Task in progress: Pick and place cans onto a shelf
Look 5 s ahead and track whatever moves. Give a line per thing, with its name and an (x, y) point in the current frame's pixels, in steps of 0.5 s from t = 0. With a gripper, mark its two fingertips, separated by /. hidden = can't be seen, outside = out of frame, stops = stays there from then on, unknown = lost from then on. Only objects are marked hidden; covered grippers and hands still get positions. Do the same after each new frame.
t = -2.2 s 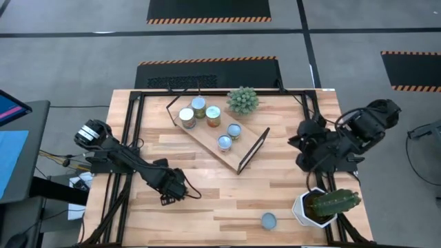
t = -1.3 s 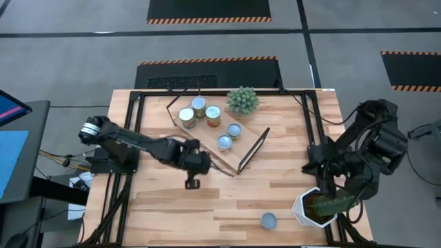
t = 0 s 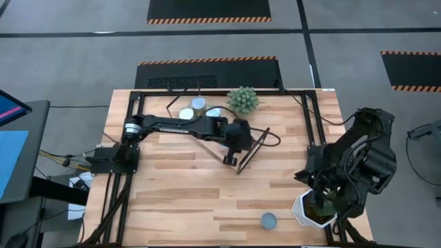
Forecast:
robot's left gripper: (245, 147)/(245, 147) (239, 150)/(239, 150) (235, 159)/(235, 159) (233, 158)/(232, 160) (229, 156)/(228, 158) (206, 172)/(205, 174) (180, 186)/(179, 188) (175, 203)/(175, 205) (182, 193)/(182, 195) (185, 188)/(185, 190) (188, 184)/(188, 187)
robot's right gripper: (294, 178)/(295, 174) (296, 181)/(297, 177) (296, 181)/(297, 177) (297, 181)/(297, 177) (296, 181)/(297, 176) (283, 167)/(283, 163) (264, 200)/(264, 196) (267, 216)/(267, 212) (266, 219)/(269, 209) (272, 220)/(275, 209) (269, 217)/(272, 207)

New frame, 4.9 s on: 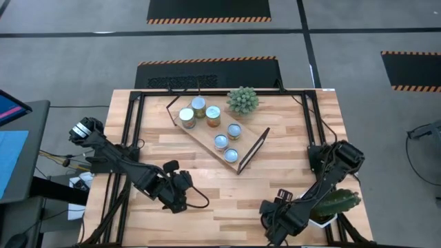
short can with silver lid: hidden hidden hidden (234, 141) (245, 134) (247, 141) (245, 145) stops
robot's right gripper: (270, 216)/(273, 206) (269, 210)/(271, 204) (254, 191)/(254, 191) (239, 149)/(239, 149) (244, 124)/(244, 124) (247, 134)/(247, 134) (245, 139)/(245, 138) (246, 137)/(246, 136) (246, 138)/(247, 133) (241, 136)/(242, 131) (219, 150)/(221, 145)

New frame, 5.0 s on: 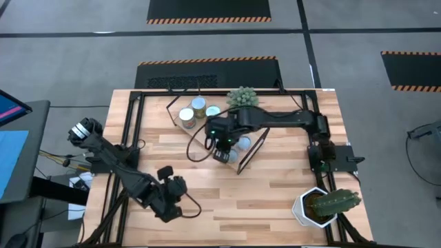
robot's right gripper: (219, 150)/(221, 145) (219, 146)/(220, 141) (218, 143)/(219, 138) (218, 142)/(219, 137) (220, 143)/(221, 138) (218, 143)/(220, 138) (222, 140)/(224, 134) (219, 161)/(220, 156) (221, 167)/(222, 162) (221, 165)/(222, 160) (224, 162)/(226, 156)

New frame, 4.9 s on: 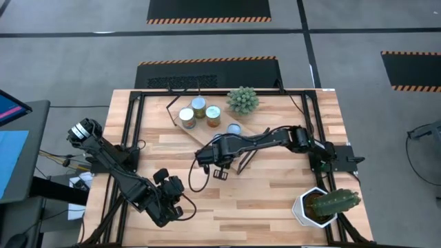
robot's left gripper: (182, 192)/(183, 194) (182, 191)/(183, 193) (183, 191)/(184, 193) (183, 191)/(183, 193) (178, 198)/(178, 200) (197, 194)/(197, 196) (190, 163)/(190, 166) (187, 159)/(187, 161) (186, 152)/(185, 154) (184, 149)/(184, 151) (179, 147)/(179, 148)
robot's right gripper: (224, 161)/(226, 156) (223, 165)/(225, 160) (223, 158)/(224, 153) (241, 151)/(242, 145) (259, 144)/(259, 138) (276, 140)/(275, 133) (282, 151)/(279, 143) (295, 162)/(290, 155) (293, 170)/(289, 164) (293, 168)/(289, 163) (291, 172)/(287, 167)

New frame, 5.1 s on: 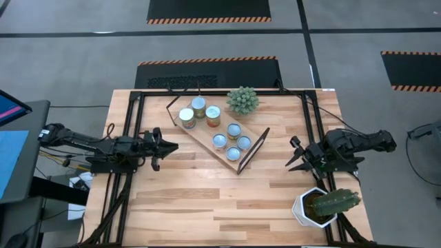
robot's right gripper: (290, 171)/(286, 165) (287, 166)/(284, 160) (279, 151)/(278, 145) (276, 146)/(276, 141) stops

